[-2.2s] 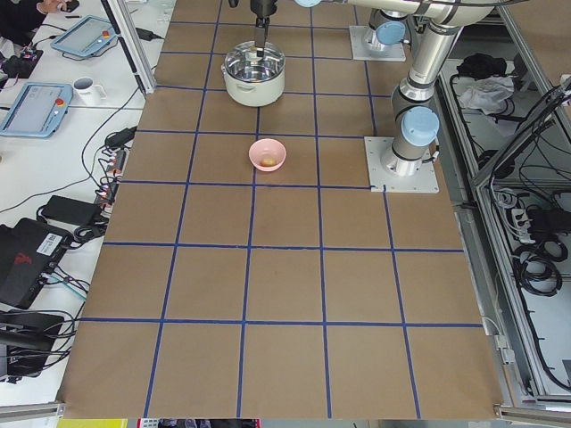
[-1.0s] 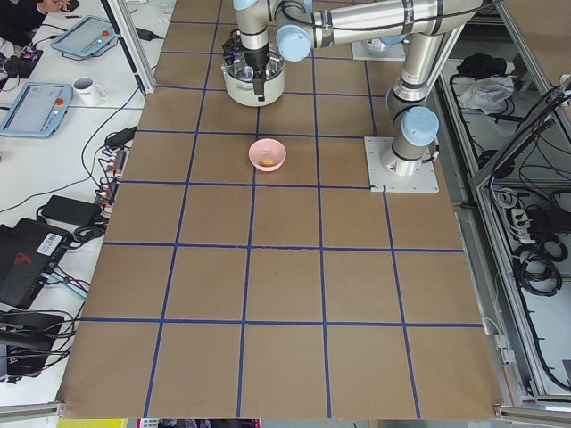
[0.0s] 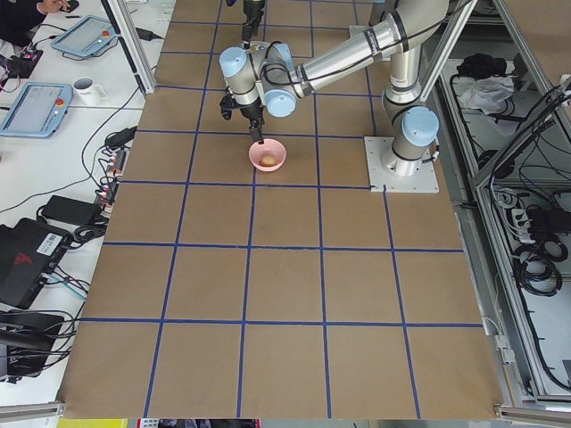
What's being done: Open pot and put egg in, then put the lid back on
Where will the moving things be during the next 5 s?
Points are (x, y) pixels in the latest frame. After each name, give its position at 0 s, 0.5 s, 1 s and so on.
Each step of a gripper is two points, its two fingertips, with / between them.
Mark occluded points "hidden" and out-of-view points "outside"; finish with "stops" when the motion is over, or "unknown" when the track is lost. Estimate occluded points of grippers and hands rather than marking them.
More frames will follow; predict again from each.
brown egg: (269, 161) (269, 161) (269, 161) (269, 161) (269, 161) (270, 161) (271, 160) (271, 159) (271, 157) (270, 154) (267, 129)
glass pot lid: (254, 60) (253, 59) (253, 59) (253, 44) (253, 25) (253, 10) hidden hidden hidden hidden hidden
robot's left gripper: (262, 144)/(263, 126) (265, 149)/(265, 131) (267, 155)/(267, 136) (268, 158)/(269, 140) (268, 160)/(269, 142) (269, 163)/(271, 145) (270, 165)/(272, 147) (271, 166)/(272, 149) (272, 164)/(272, 154) (270, 161)/(271, 152) (268, 143)/(268, 133)
robot's right gripper: (247, 49)/(255, 37) (247, 57)/(254, 46) (250, 58)/(255, 51) (250, 48)/(254, 42) (250, 20)/(253, 14) outside outside outside stops

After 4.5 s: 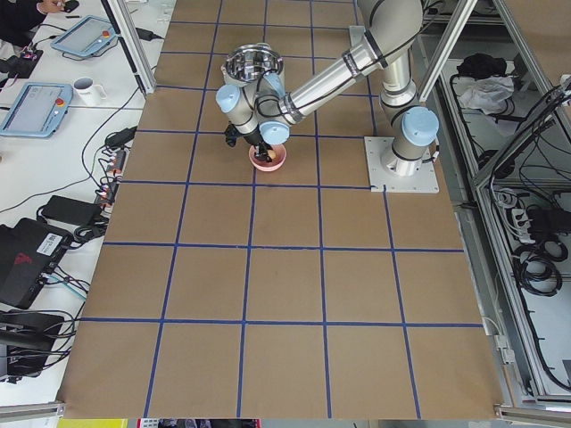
brown egg: (270, 154) (267, 129) (263, 99) (258, 64) hidden hidden hidden hidden hidden hidden hidden
glass pot lid: hidden hidden hidden hidden hidden hidden hidden hidden (247, 27) (248, 33) (250, 46)
robot's left gripper: (270, 161)/(271, 152) (268, 143)/(268, 133) (260, 93)/(261, 84) (255, 70)/(256, 61) (253, 77)/(254, 69) (255, 80)/(256, 72) (258, 69)/(261, 53) (273, 50)/(274, 33) (283, 56)/(285, 39) stops
robot's right gripper: outside outside outside outside outside outside outside outside (248, 3)/outside (247, 32)/(250, 26) (248, 52)/(252, 46)

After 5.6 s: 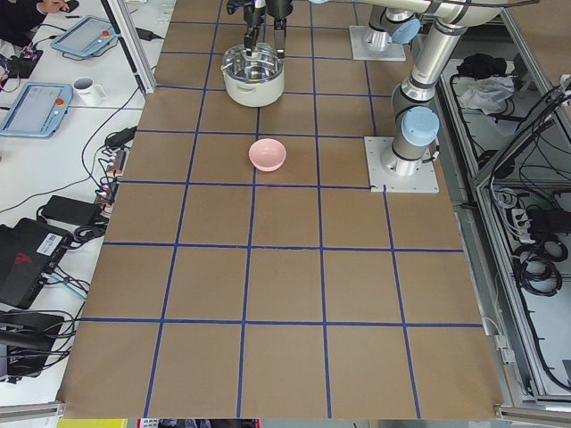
robot's right gripper: (250, 56)/(253, 50) (250, 56)/(254, 50) (250, 57)/(254, 50) (250, 57)/(254, 50) (250, 56)/(254, 50) (251, 56)/(255, 50) (249, 54)/(254, 44) (244, 19)/(248, 8) outside outside outside

